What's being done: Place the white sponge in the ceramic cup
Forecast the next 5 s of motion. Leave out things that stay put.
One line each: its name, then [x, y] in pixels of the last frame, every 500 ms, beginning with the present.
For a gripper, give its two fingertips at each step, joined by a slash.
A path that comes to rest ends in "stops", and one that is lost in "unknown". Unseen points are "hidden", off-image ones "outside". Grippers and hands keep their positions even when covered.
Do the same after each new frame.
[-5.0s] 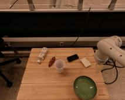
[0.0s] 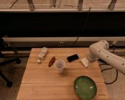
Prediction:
robot's right gripper: [89, 68]/[85, 56] [88, 69]/[84, 56] [88, 69]/[83, 57] [88, 69]/[83, 57] [87, 69]/[82, 57] [87, 68]/[82, 57] [87, 68]/[82, 58] [87, 68]/[82, 58] [87, 68]/[82, 58] [88, 68]/[83, 58] [89, 68]/[83, 58]

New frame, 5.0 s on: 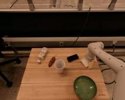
white sponge: [86, 62] [85, 62] [84, 62] [83, 62] [82, 61] [81, 61] [80, 61] [79, 61] [78, 60] [77, 60] [76, 60]
robot's right gripper: [89, 68]/[83, 58] [87, 67]/[83, 61] [86, 64]/[85, 63] [86, 63]/[85, 62] [85, 62]/[85, 61] [85, 60]/[85, 60] [86, 62]/[83, 59] [87, 64]/[80, 57] [86, 65]/[78, 58] [81, 62]/[78, 61] [77, 62]/[75, 61]

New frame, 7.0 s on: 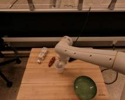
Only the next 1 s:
white sponge: [62, 62] [60, 62] [59, 62]
robot's right gripper: [64, 64]/[62, 63] [64, 65]/[58, 64] [66, 65]/[52, 63]

